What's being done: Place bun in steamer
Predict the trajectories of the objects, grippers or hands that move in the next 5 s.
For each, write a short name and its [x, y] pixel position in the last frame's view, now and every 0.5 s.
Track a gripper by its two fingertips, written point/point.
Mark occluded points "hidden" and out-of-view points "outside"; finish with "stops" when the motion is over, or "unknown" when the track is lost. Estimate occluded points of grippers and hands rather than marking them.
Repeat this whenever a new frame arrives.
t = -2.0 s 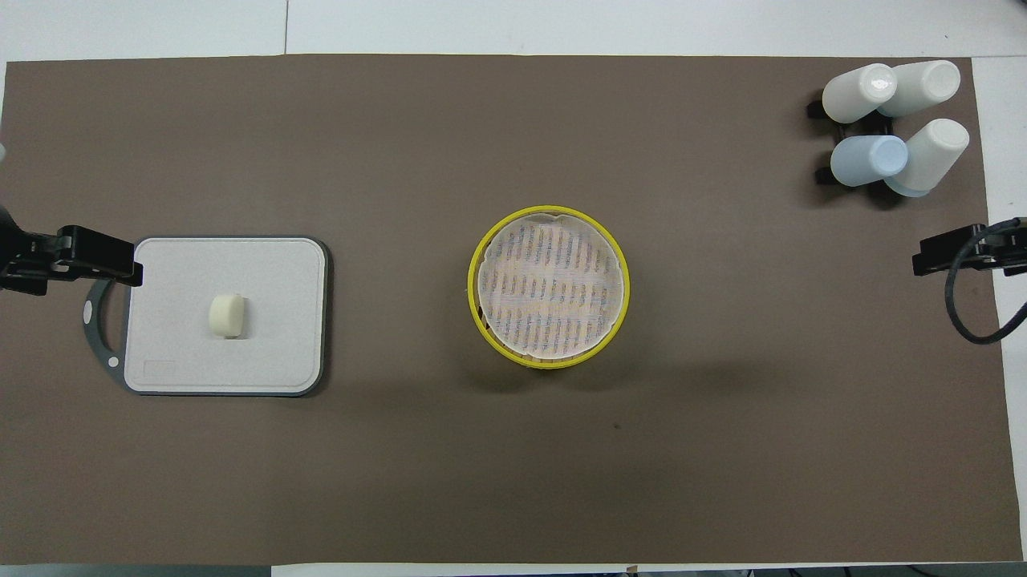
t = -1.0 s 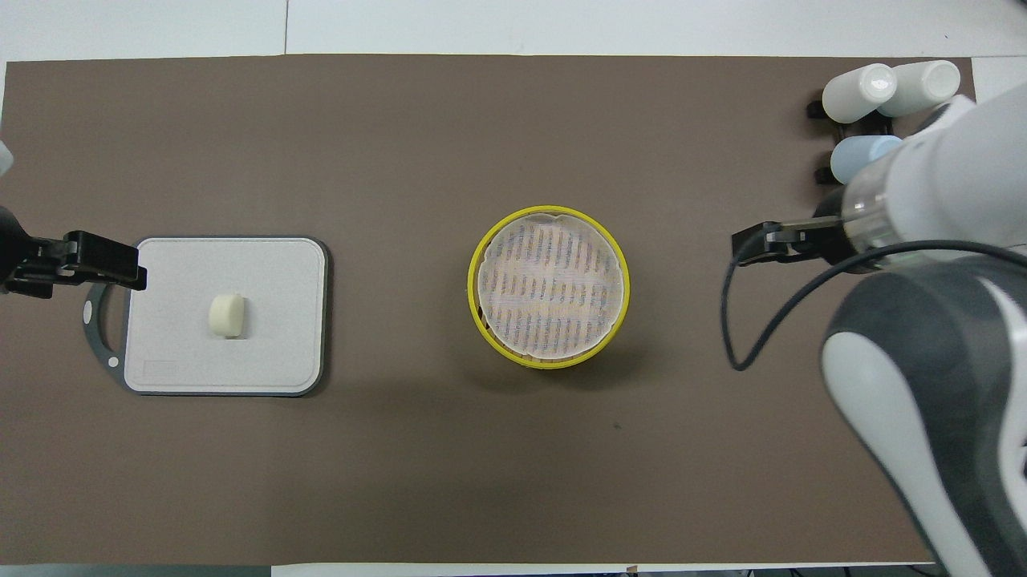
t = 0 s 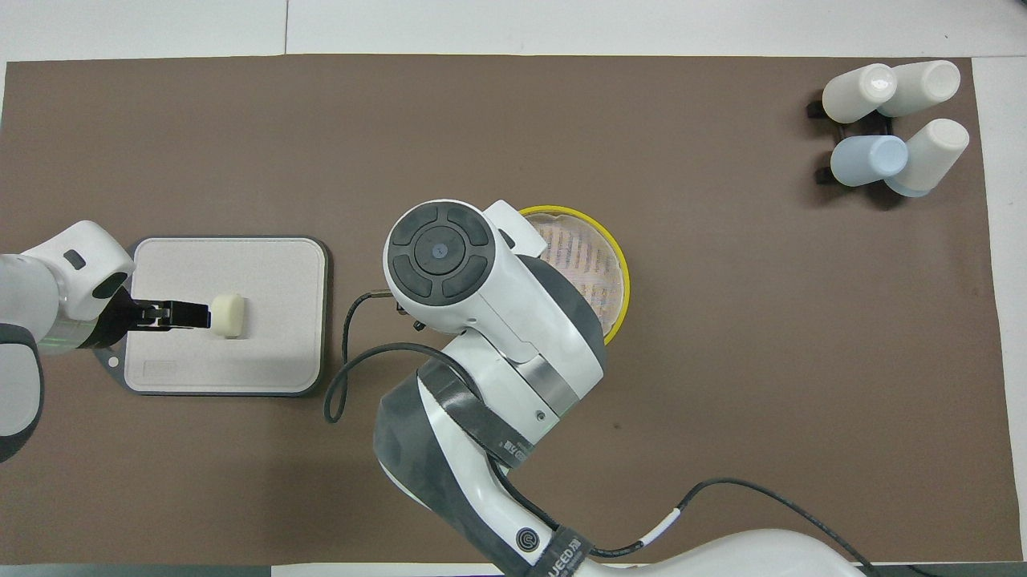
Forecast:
small white bun: [228, 316] [228, 316] [228, 316] [228, 316] [228, 316] [228, 315] [222, 308] [297, 272] [423, 265] hidden hidden
yellow-rimmed steamer lid: [549, 287] [549, 287] [549, 287] [550, 286] [578, 251] hidden [724, 197] hidden [711, 202] [739, 195] [768, 186]
robot's left gripper: [202, 317]/[137, 320] [231, 310]/[172, 309] [244, 312]/[187, 310] [247, 316]/[191, 313] [251, 314]/[196, 311] [245, 313]/[210, 311] [232, 312]/[223, 311] [294, 259]/[283, 261] [437, 247]/[425, 251] [519, 292]/[508, 295] [549, 312]/[538, 314]
robot's right gripper: [505, 307]/[437, 307] [508, 294]/[442, 290] [507, 298]/[447, 296] [490, 294]/[469, 294] [489, 276]/[483, 277] [604, 190]/[597, 191] [636, 194]/[630, 195] [629, 199]/[622, 199] [628, 200]/[622, 200] [653, 192]/[646, 192] [675, 188]/[669, 188]

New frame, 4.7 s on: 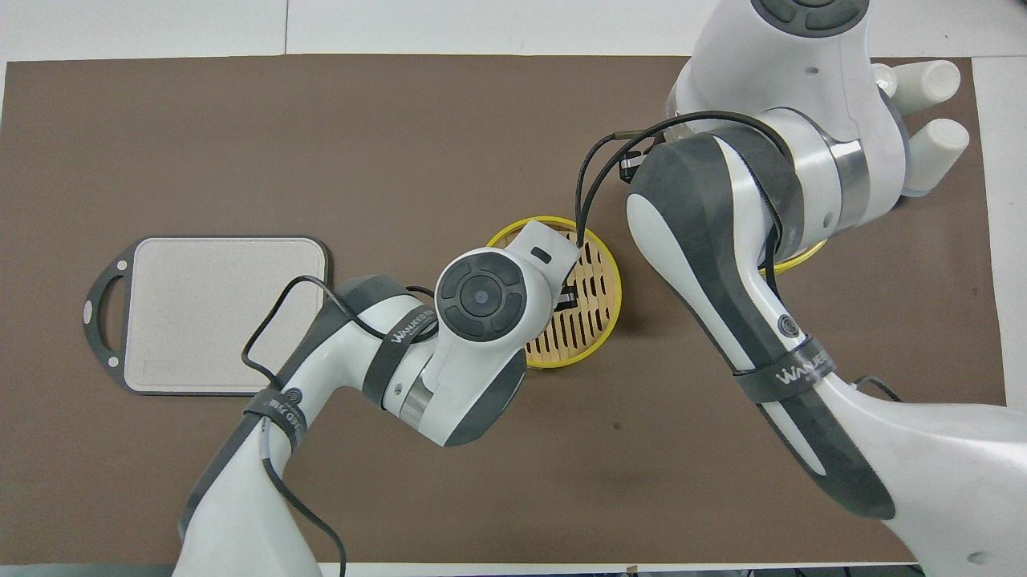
yellow-rimmed steamer lid: [754, 191] [771, 184] [769, 184] [765, 186] [724, 201] [600, 255] [549, 282] [553, 295] [551, 293] stops
robot's left gripper: [537, 304]/[526, 306] [553, 313]/[540, 316] [573, 309]/[519, 319] [556, 293]/[497, 307] [473, 266]/[409, 287] [324, 258]/[253, 278] [171, 285]/[97, 297] [110, 295]/[28, 306] [100, 297]/[18, 309] [110, 284]/[26, 294] [116, 269]/[31, 277]
robot's right gripper: [663, 191]/[656, 191] [678, 188]/[671, 188] [674, 190]/[668, 190] [679, 188]/[673, 188] [629, 197]/[622, 196] [499, 258]/[493, 257] [462, 279]/[456, 278] [476, 288]/[471, 287] stops

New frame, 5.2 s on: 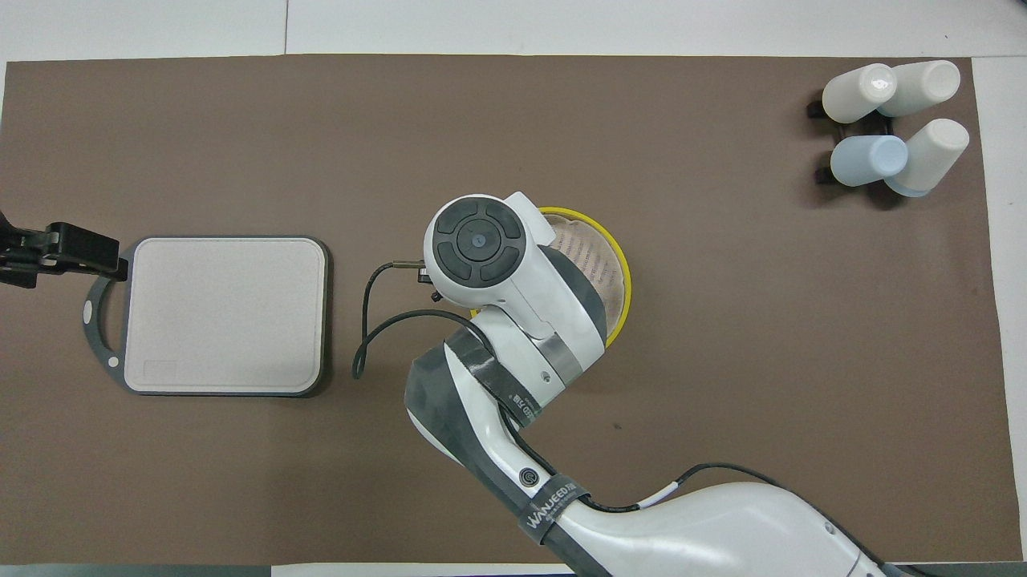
robot's right gripper: [475, 282]/[469, 281] [474, 282]/[469, 281] [475, 283]/[470, 282] [475, 282]/[469, 282] [485, 285]/[463, 283] [528, 274]/[463, 271] [637, 262]/[566, 264] [799, 247]/[719, 252] [922, 260]/[842, 273] [942, 251]/[861, 261] [957, 249]/[875, 260]

